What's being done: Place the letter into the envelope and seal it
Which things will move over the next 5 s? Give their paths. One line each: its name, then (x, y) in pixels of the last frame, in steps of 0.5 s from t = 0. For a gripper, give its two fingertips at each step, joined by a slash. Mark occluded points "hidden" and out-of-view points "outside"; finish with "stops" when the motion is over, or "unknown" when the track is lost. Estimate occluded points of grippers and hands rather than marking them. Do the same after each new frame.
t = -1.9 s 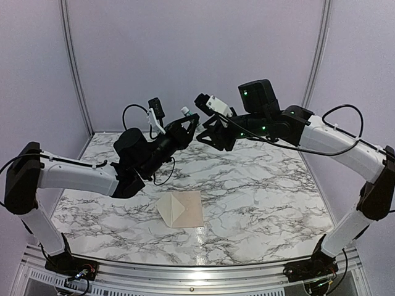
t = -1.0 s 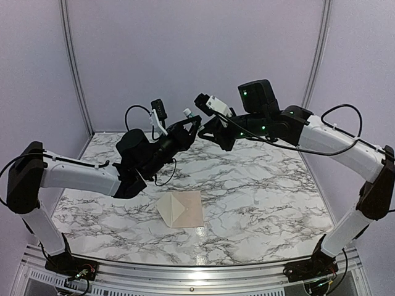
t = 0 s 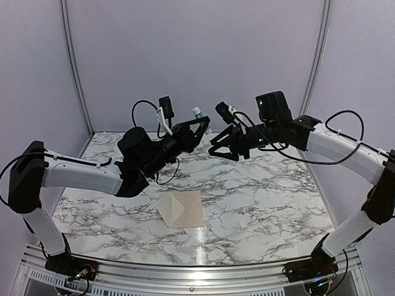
green and white glue stick: (202, 120) (193, 121) (193, 121) (192, 121) (195, 120) (203, 124) (194, 120) (189, 119) (189, 118) (189, 119) (187, 123)
robot's left gripper: (205, 120)/(207, 120) (196, 121)/(198, 120) (195, 121)/(197, 120) (195, 120)/(197, 119) (198, 118)/(200, 117) (208, 124)/(210, 124) (195, 120)/(198, 119) (192, 119)/(195, 119) (191, 119)/(194, 118) (196, 122)/(199, 122) (192, 124)/(195, 124)
robot's right gripper: (209, 152)/(212, 144) (199, 139)/(206, 127) (198, 138)/(202, 131) (196, 135)/(199, 131) (200, 133)/(201, 131) (214, 140)/(211, 141) (207, 139)/(211, 131) (195, 136)/(201, 125) (194, 135)/(195, 132) (202, 138)/(201, 138) (201, 137)/(205, 131)

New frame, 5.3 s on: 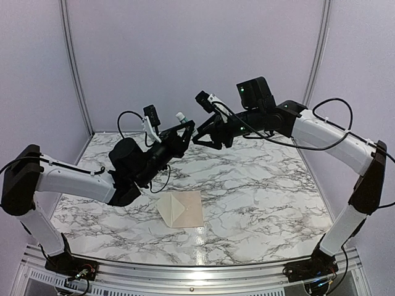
green and white glue stick: (186, 125) (185, 125) (185, 125) (193, 141) (198, 156) (195, 168) (195, 175) (195, 178) (197, 177) (200, 172) (207, 172)
robot's left gripper: (190, 124)/(192, 124) (189, 124)/(191, 124) (189, 125)/(192, 124) (163, 131)/(176, 127) (171, 123)/(184, 144) (187, 155)/(184, 174) (190, 164)/(185, 176) (196, 169)/(192, 177) (194, 171)/(192, 176) (199, 168)/(201, 174) (210, 178)/(212, 182)
robot's right gripper: (193, 141)/(198, 132) (190, 136)/(195, 128) (190, 136)/(191, 134) (198, 138)/(199, 137) (203, 169)/(203, 168) (200, 180)/(200, 180) (201, 186)/(201, 186) (201, 186)/(200, 186) (202, 187)/(200, 187) (228, 160)/(226, 155) (229, 163)/(226, 149)

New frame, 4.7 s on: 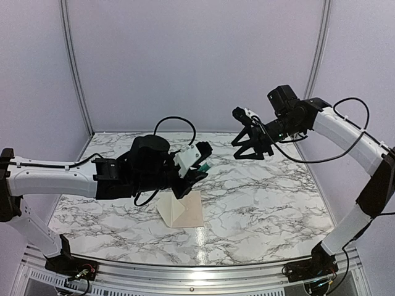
green and white glue stick: (202, 169) (212, 174) (213, 176) (212, 176) (212, 176) (212, 175) (209, 177) (213, 170) (219, 169) (204, 171) (191, 178)
robot's left gripper: (203, 171)/(206, 176) (212, 178)/(215, 182) (213, 180)/(216, 184) (213, 179)/(216, 183) (212, 179)/(215, 182) (212, 179)/(215, 182) (204, 178)/(211, 187) (151, 171)/(164, 173) (159, 173)/(165, 172) (180, 181)/(181, 181) (178, 191)/(179, 191)
robot's right gripper: (234, 157)/(233, 146) (221, 176)/(216, 162) (220, 180)/(214, 167) (219, 180)/(213, 169) (218, 180)/(213, 171) (215, 179)/(211, 173) (212, 180)/(211, 177) (214, 169)/(213, 167) (219, 169)/(219, 167) (204, 173)/(204, 170) (189, 181)/(189, 179)

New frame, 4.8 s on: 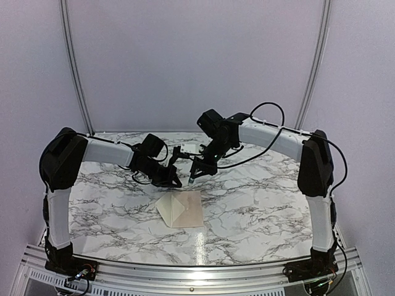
green and white glue stick: (193, 175) (186, 184) (188, 198) (188, 199) (188, 202) (187, 204) (187, 202) (186, 201) (185, 205) (186, 205) (187, 201)
robot's left gripper: (180, 186)/(180, 186) (178, 193)/(178, 193) stops
robot's right gripper: (192, 177)/(193, 174) (187, 186)/(187, 184) (188, 198)/(188, 196) (188, 200)/(188, 198) (188, 204)/(187, 201) (187, 204)/(187, 202) (187, 201)/(187, 198) (186, 202)/(186, 199) (185, 206)/(185, 203) (186, 206)/(186, 203) (188, 201)/(188, 199)

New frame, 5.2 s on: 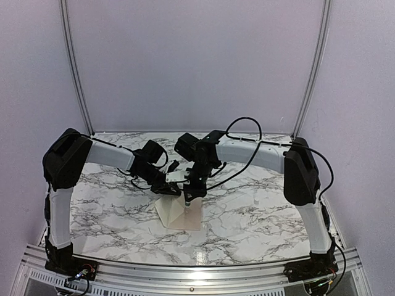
green and white glue stick: (188, 199) (199, 181) (211, 162) (221, 131) (217, 129) (215, 131) (215, 137) (209, 149) (208, 153) (209, 153) (210, 145)
robot's left gripper: (179, 194)/(179, 194) (180, 193)/(180, 193) (180, 175)/(182, 174) (186, 136)/(197, 138) (207, 134)/(215, 134) (217, 130)/(219, 130) (214, 135)/(216, 135) (204, 149)/(206, 148) (204, 154)/(206, 153) (204, 155)/(207, 153) (196, 144)/(207, 144)
robot's right gripper: (188, 199)/(188, 197) (189, 190)/(189, 188) (206, 171)/(207, 169) (226, 129)/(226, 128) (226, 126)/(225, 126) (226, 126)/(226, 126) (231, 126)/(228, 124) (233, 143)/(236, 129) (217, 165)/(218, 149) (216, 160)/(216, 156) (214, 153)/(215, 150)

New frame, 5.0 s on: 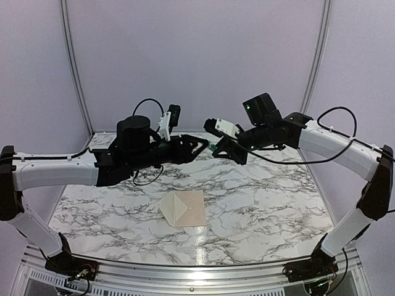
green and white glue stick: (210, 146) (206, 135) (204, 137) (183, 144) (153, 160) (143, 193) (150, 201) (161, 201) (173, 201) (178, 203) (178, 203)
robot's left gripper: (196, 144)/(207, 143) (196, 138)/(207, 139) (206, 138)/(212, 138) (205, 138)/(208, 138) (151, 158)/(154, 157) (143, 194)/(147, 193) (150, 203)/(153, 202) (161, 201)/(164, 199) (179, 201)/(182, 200) (181, 205)/(184, 204) (181, 205)/(184, 204)
robot's right gripper: (214, 154)/(215, 151) (209, 148)/(209, 146) (207, 151)/(207, 149) (207, 153)/(208, 147) (205, 183)/(205, 180) (200, 200)/(200, 199) (197, 207)/(198, 207) (197, 208)/(197, 208) (197, 208)/(197, 208) (197, 207)/(197, 207) (189, 206)/(189, 206)

